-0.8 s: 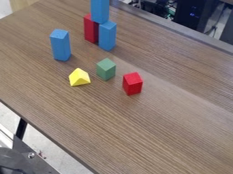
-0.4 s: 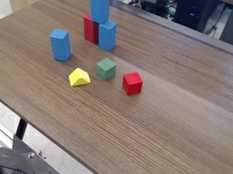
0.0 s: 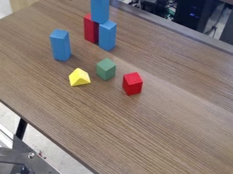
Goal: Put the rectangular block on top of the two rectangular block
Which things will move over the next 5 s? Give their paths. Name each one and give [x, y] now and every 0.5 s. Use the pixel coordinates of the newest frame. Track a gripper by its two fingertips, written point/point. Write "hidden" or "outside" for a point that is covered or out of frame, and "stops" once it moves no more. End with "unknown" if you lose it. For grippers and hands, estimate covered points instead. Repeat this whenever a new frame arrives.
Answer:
blue rectangular block: [60, 45] [60, 45] [63, 38] [71, 20] [78, 3] hidden hidden hidden hidden hidden hidden
black robot gripper: outside outside [51, 22]/[73, 28] [58, 11]/[77, 16] [66, 1]/[80, 4] outside outside outside outside outside outside

